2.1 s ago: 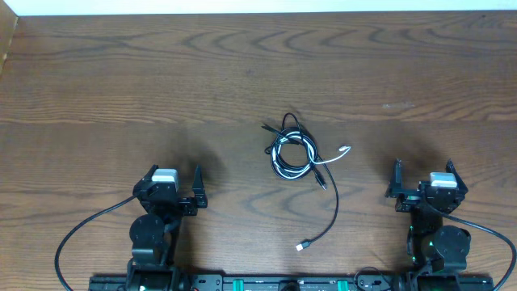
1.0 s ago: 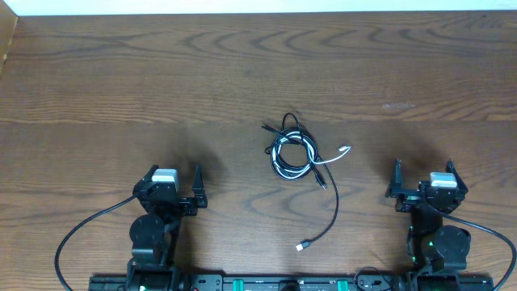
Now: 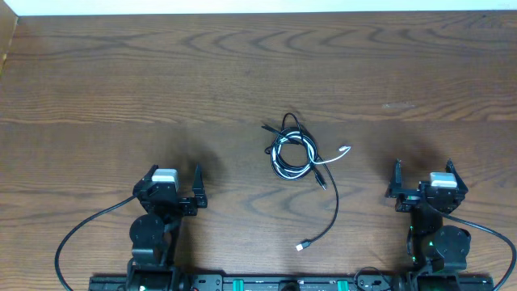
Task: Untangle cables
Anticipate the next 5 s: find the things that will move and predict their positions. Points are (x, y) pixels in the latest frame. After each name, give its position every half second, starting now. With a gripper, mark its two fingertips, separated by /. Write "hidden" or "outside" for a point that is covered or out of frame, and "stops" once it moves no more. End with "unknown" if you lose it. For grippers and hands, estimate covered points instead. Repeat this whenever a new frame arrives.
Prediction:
robot's left gripper: (159, 166)/(200, 168) (159, 166)/(200, 168) (157, 164)/(198, 166) (148, 156)/(192, 158) (146, 155)/(191, 157) (146, 155)/(191, 157) (137, 152)/(185, 154) (134, 144)/(183, 146) (138, 132)/(187, 135) (135, 135)/(185, 138) (139, 132)/(189, 136)

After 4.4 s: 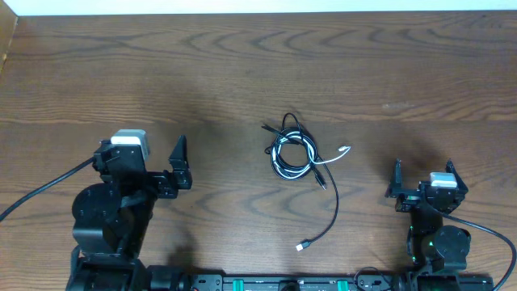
black cable: (301, 163) (301, 163) (301, 163) (301, 163) (301, 163) (301, 163) (301, 163) (301, 163) (301, 163) (297, 167) (287, 175)
white cable: (297, 154) (297, 154) (297, 154) (297, 154) (297, 154) (297, 154) (297, 154) (297, 154) (297, 154) (293, 159) (286, 168)
robot's left gripper: (135, 134)/(185, 137) (137, 132)/(187, 136) (161, 145)/(206, 150) (186, 151)/(224, 158) (192, 162)/(226, 153) (193, 171)/(231, 160) (241, 148)/(279, 144) (258, 149)/(294, 149) (264, 156)/(285, 156) (272, 158)/(274, 158) (266, 167)/(268, 167)

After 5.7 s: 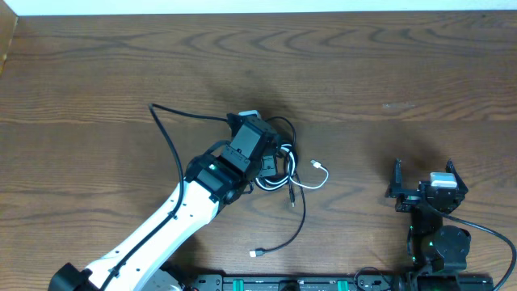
black cable: (279, 171) (281, 172) (283, 172) (289, 173) (294, 173) (293, 173) (291, 172) (297, 170) (313, 168) (330, 166) (312, 164)
white cable: (281, 168) (283, 171) (285, 171) (294, 172) (301, 173) (300, 173) (299, 173) (304, 173) (317, 173) (331, 173) (316, 166)
robot's left gripper: (264, 154)/(266, 154) (267, 157)/(269, 157) (269, 158)/(270, 158) (278, 154)/(280, 154) (258, 161)/(294, 163) (263, 172)/(296, 168) (287, 176)/(289, 176) (279, 160)/(281, 160) (299, 160)/(301, 160) (314, 161)/(316, 161) (277, 130)/(278, 130)
robot's right gripper: (397, 161)/(444, 163) (397, 161)/(444, 163) (399, 160)/(447, 164) (360, 174)/(387, 166) (350, 184)/(363, 178) (350, 185)/(362, 178) (350, 185)/(362, 178) (348, 186)/(360, 182) (340, 184)/(345, 181) (341, 185)/(341, 185) (348, 187)/(348, 187)

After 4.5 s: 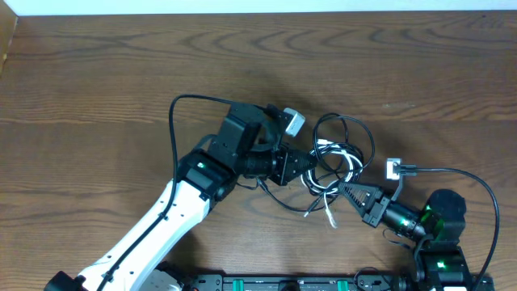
black cable: (330, 166) (312, 164) (291, 159) (273, 150) (286, 149) (319, 159) (332, 168) (334, 177) (337, 187) (336, 181) (330, 180)
white cable: (331, 173) (316, 166) (299, 156) (284, 147) (294, 149) (326, 162) (340, 174) (347, 183) (347, 187) (339, 177) (329, 177)
robot's left gripper: (314, 161)/(316, 161) (277, 130)/(278, 130) (273, 127)/(274, 127) (262, 121)/(264, 120) (290, 127)/(291, 128) (321, 145)/(322, 145) (339, 160)/(340, 160) (349, 172)/(350, 173) (298, 124)/(299, 124) (265, 142)/(286, 138) (274, 150)/(299, 157)
robot's right gripper: (341, 185)/(341, 185) (348, 187)/(348, 187) (354, 202)/(354, 202) (345, 181)/(359, 184) (342, 178)/(350, 181) (343, 178)/(348, 182) (348, 173)/(352, 178) (354, 173)/(354, 173) (367, 185)/(367, 185) (360, 174)/(360, 174) (346, 171)/(346, 171)

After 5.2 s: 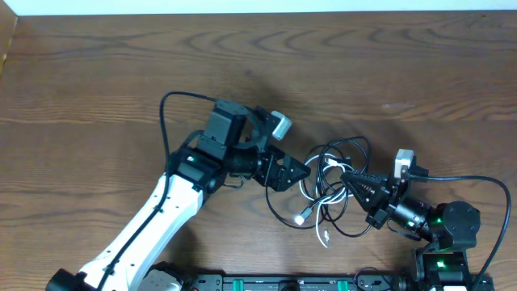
black cable: (328, 188) (326, 193) (322, 187) (318, 180) (286, 158) (289, 158) (291, 162) (292, 162) (291, 161) (280, 167) (264, 176)
white cable: (326, 187) (332, 193) (327, 186) (323, 179) (296, 151) (300, 154) (301, 158) (302, 158) (302, 161) (290, 169) (271, 178)
robot's left gripper: (287, 155)/(310, 173) (309, 159)/(330, 178) (320, 163)/(336, 181) (323, 165)/(324, 165) (287, 135)/(288, 134) (289, 139)/(294, 136) (264, 154)/(287, 146) (276, 149)/(300, 148) (286, 153)/(287, 153) (276, 144)/(278, 144) (251, 166)/(279, 144)
robot's right gripper: (343, 175)/(343, 175) (342, 177)/(342, 177) (342, 177)/(342, 177) (342, 177)/(342, 177) (341, 186)/(346, 188) (339, 184)/(352, 190) (339, 183)/(353, 191) (340, 184)/(354, 193) (340, 185)/(354, 194) (339, 190)/(354, 202) (340, 190)/(356, 203)

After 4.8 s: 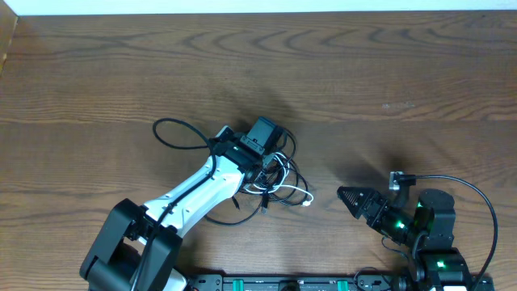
black cable: (264, 176) (264, 176) (264, 176) (262, 178) (272, 169) (291, 154) (296, 158) (302, 167) (308, 176) (314, 183) (320, 187)
white cable: (271, 178) (271, 178) (271, 178) (265, 179) (274, 169) (294, 150) (299, 154) (305, 165) (311, 176) (317, 186) (321, 190)
robot's left gripper: (252, 167)/(264, 153) (237, 135)/(276, 135) (233, 139)/(266, 158) (240, 158)/(259, 168) (251, 152)/(253, 152) (274, 141)/(275, 141) (281, 146)/(282, 145) (303, 157)/(304, 158) (310, 163)/(312, 164) (310, 165)/(312, 166) (296, 148)/(297, 148)
robot's right gripper: (340, 190)/(355, 202) (342, 190)/(359, 204) (344, 190)/(361, 206) (344, 190)/(362, 206) (345, 190)/(362, 205) (336, 196)/(344, 202) (337, 186)/(340, 184) (340, 179)/(345, 176) (345, 179)/(353, 181) (350, 173)/(362, 176) (355, 171)/(368, 176)

